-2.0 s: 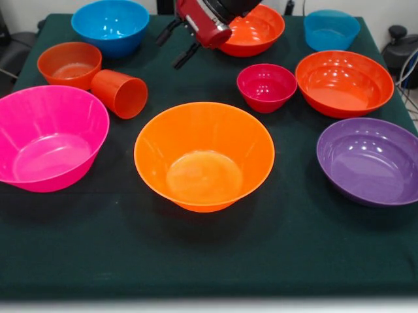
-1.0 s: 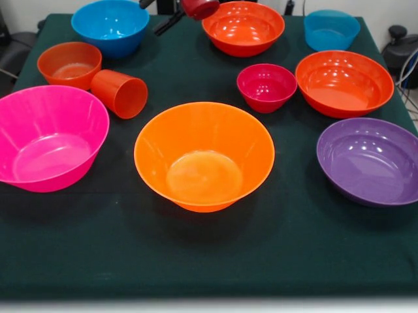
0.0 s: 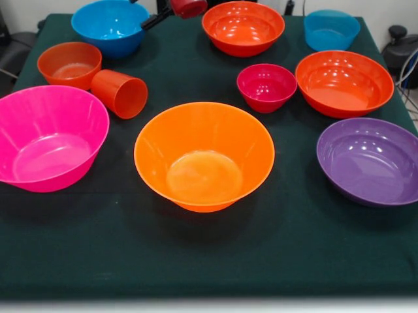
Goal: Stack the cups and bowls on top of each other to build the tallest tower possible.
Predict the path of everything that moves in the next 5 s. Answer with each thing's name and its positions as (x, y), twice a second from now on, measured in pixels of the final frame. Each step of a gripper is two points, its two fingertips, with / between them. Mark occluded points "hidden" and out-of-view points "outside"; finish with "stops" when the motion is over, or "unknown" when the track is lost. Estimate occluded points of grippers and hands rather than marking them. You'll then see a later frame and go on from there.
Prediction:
robot gripper: (131, 1)/(143, 27) (129, 0)/(140, 22) (135, 0)/(146, 25) (132, 0)/(142, 26) (132, 3)/(142, 33) (132, 10)/(142, 40) (128, 22)/(139, 53) (125, 36)/(135, 67) (128, 54)/(139, 84) (132, 66)/(143, 95) (129, 69)/(140, 98)

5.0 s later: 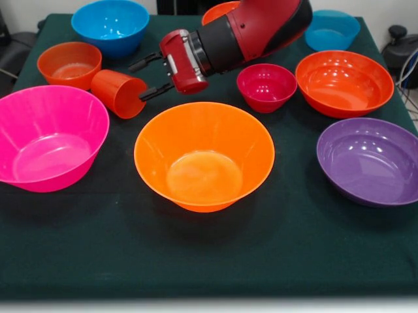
orange plastic cup: (120, 94) (120, 94) (120, 94) (120, 94) (117, 93) (114, 93) (112, 96) (116, 101) (128, 99) (142, 84) (134, 67)
robot gripper: (129, 69)/(140, 98) (127, 68)/(137, 97) (127, 68)/(137, 98) (126, 71)/(138, 100) (125, 72)/(137, 100) (126, 74)/(136, 99) (128, 80)/(134, 94) (132, 79)/(136, 89) (139, 73)/(144, 81) (146, 55)/(151, 64) (132, 37)/(137, 46)

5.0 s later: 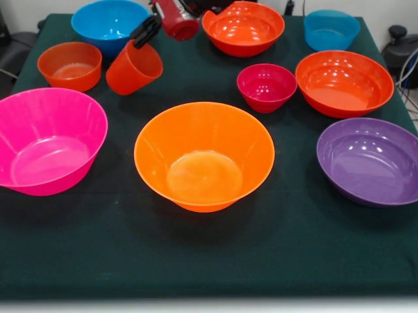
orange plastic cup: (134, 67) (131, 54) (160, 54) (178, 55) (186, 51) (195, 44) (205, 39) (204, 50) (197, 66) (200, 68) (202, 70)
robot gripper: (132, 37)/(137, 46) (123, 24)/(128, 33) (149, 24)/(155, 32) (164, 25)/(170, 31) (169, 22)/(177, 28) (177, 15)/(185, 21) (187, 10)/(195, 16) (185, 22)/(193, 27) (176, 38)/(184, 44) (178, 42)/(186, 46) (181, 44)/(189, 49)

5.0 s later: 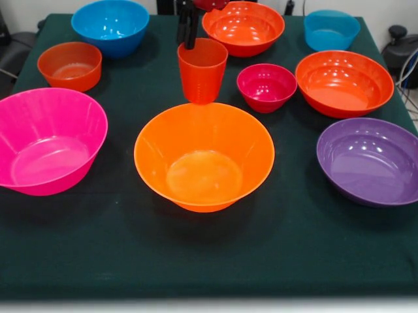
orange plastic cup: (202, 70) (204, 76) (199, 82) (198, 79) (204, 42) (205, 47) (204, 55) (204, 63) (202, 85) (199, 117) (206, 131)
robot gripper: (181, 44)/(189, 49) (182, 52)/(189, 57) (174, 56)/(184, 62) (175, 53)/(185, 58) (180, 14)/(189, 20) (180, 20)/(190, 24) (179, 28)/(189, 32) (177, 35)/(187, 39) (174, 56)/(185, 61) (171, 92)/(182, 96) (182, 110)/(191, 113)

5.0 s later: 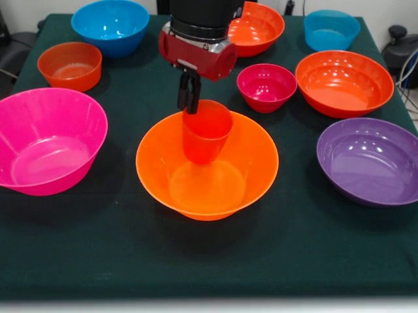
orange plastic cup: (206, 131) (211, 138) (195, 146) (195, 148) (219, 150) (215, 156) (217, 159) (221, 160) (221, 160) (218, 161) (210, 161)
robot gripper: (182, 110)/(191, 113) (187, 114)/(198, 118) (170, 121)/(181, 125) (170, 123)/(180, 127) (193, 125)/(204, 129) (190, 132)/(201, 136) (192, 136)/(202, 140) (196, 137)/(206, 141) (197, 138)/(207, 142) (194, 137)/(208, 142) (185, 132)/(215, 145)

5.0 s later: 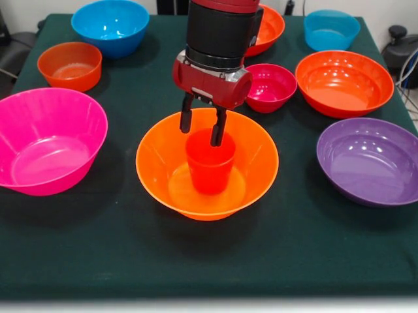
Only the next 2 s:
robot gripper: (185, 132)/(215, 145) (183, 128)/(213, 142) (178, 96)/(211, 109) (174, 54)/(206, 66) (172, 34)/(204, 44)

